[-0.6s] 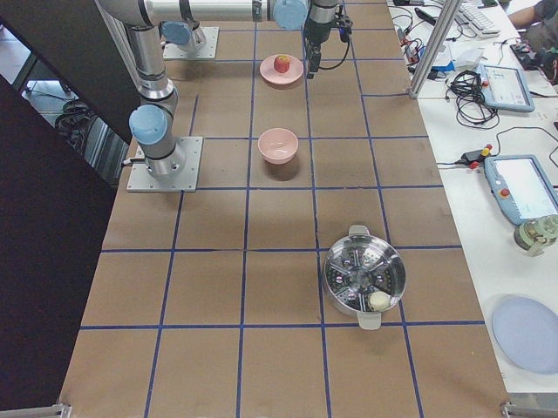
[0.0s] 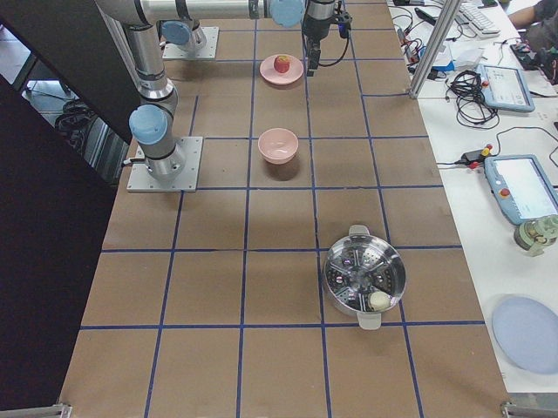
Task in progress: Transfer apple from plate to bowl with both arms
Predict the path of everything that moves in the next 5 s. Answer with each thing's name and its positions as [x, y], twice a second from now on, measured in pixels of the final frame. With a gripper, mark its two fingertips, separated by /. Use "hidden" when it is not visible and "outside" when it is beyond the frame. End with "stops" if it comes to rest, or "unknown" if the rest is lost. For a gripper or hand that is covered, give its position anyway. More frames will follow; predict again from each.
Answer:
red-yellow apple: [282, 64] hidden hidden hidden [282, 63] [287, 53] [292, 43] [296, 34] [296, 29] [294, 40] [292, 63]
pink bowl: [278, 145] [278, 145] [278, 145] [278, 145] [278, 145] [282, 132] [286, 120] [289, 110] [289, 105] stops
right gripper: [310, 76]/[312, 71] [306, 95]/[310, 90] [303, 113]/[307, 109] [299, 134]/[303, 130] [291, 162]/[295, 156] [290, 150]/[294, 145] [289, 139]/[293, 134] [288, 128]/[293, 124] [292, 122]/[296, 118] [293, 115]/[295, 110] [294, 107]/[292, 100]
left gripper: outside outside outside [288, 59]/[288, 51] [285, 67]/[285, 59] [291, 58]/[291, 49] [297, 49]/[296, 40] [301, 40]/[300, 32] [300, 35]/[299, 27] outside outside

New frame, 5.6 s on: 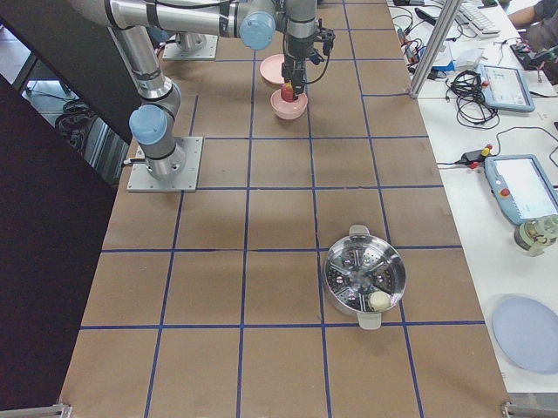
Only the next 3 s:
red-yellow apple: [289, 91] [289, 97] [290, 102] stops
right gripper: [296, 98]/[287, 89] [296, 99]/[290, 90] [296, 100]/[294, 92] [297, 97]/[296, 88] [298, 87]/[298, 80] [297, 81]/[297, 74] [296, 75]/[296, 69]

